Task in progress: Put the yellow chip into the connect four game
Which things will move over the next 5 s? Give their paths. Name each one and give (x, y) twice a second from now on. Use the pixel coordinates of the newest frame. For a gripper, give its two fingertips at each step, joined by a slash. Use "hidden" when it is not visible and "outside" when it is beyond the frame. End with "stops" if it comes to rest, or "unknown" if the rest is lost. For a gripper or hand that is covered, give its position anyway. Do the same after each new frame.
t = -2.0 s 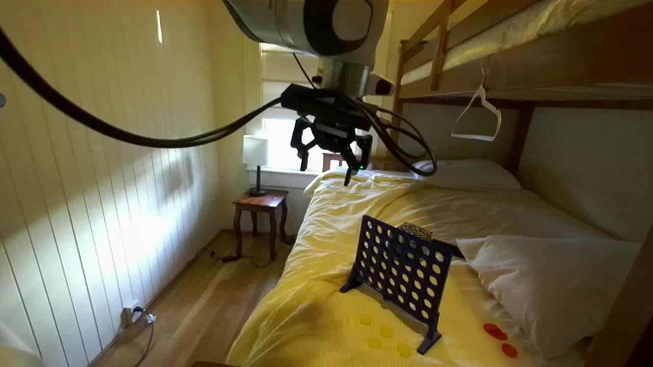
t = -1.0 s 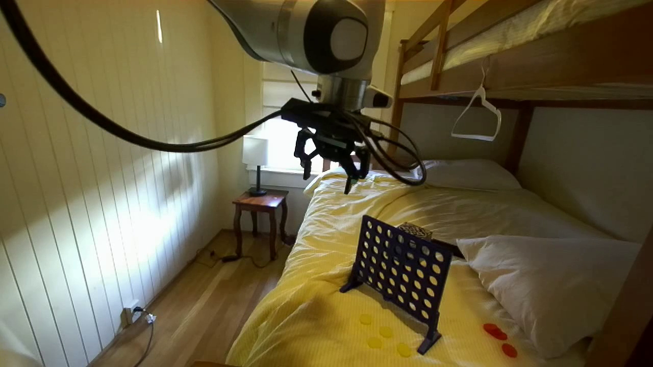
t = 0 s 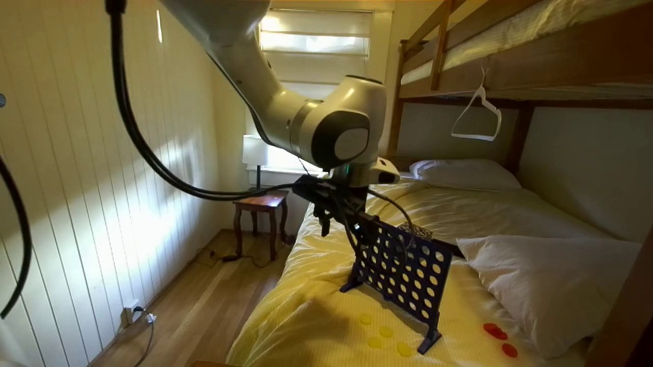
gripper: (358, 254)/(327, 236) (368, 280)/(339, 260) (375, 289)/(347, 268) (374, 290)/(346, 269) (368, 307)/(343, 285) (374, 317)/(348, 297) (379, 321)/(352, 303) (380, 323)/(354, 306) (375, 324)/(356, 312) (372, 322)/(362, 316) (374, 321)/(363, 315)

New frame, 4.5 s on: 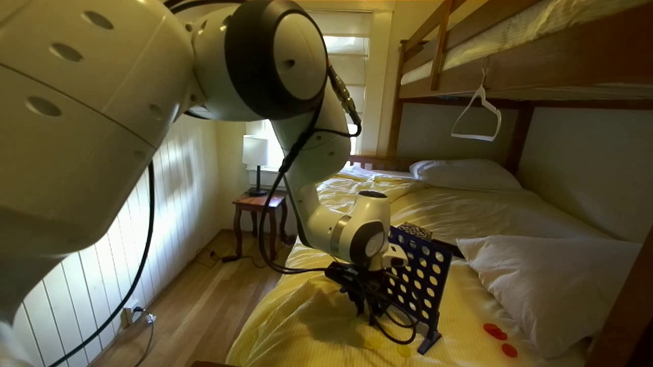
yellow chip: (365, 320) (364, 319) (362, 318) (367, 312) (384, 297) (401, 281) (410, 271) (413, 265) (415, 259) hidden hidden
gripper: (372, 322)/(362, 316) (374, 321)/(363, 315) (371, 320)/(360, 315) (369, 319)/(358, 313) (385, 310)/(375, 303) (411, 285)/(400, 278) (421, 264)/(409, 258) (420, 258)/(409, 251) (424, 256)/(413, 249) (437, 250)/(426, 243) (446, 247)/(435, 239)

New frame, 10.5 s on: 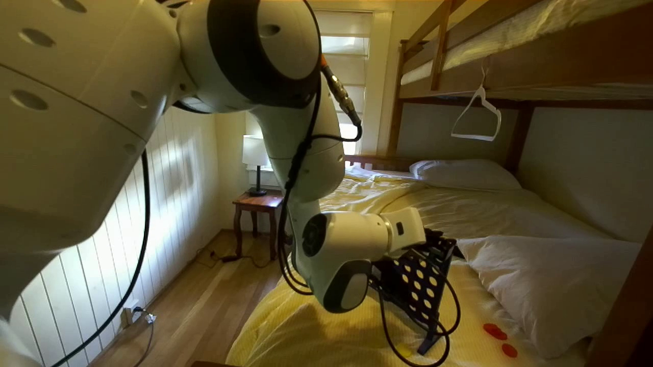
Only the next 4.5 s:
gripper: (450, 242)/(439, 235) (450, 244)/(439, 237) (450, 247)/(439, 240) (453, 248)/(436, 238) (458, 241)/(428, 225) (459, 224)/(428, 210) (450, 221)/(418, 211) (442, 233)/(409, 222) (433, 246)/(400, 234) (424, 255)/(391, 242)

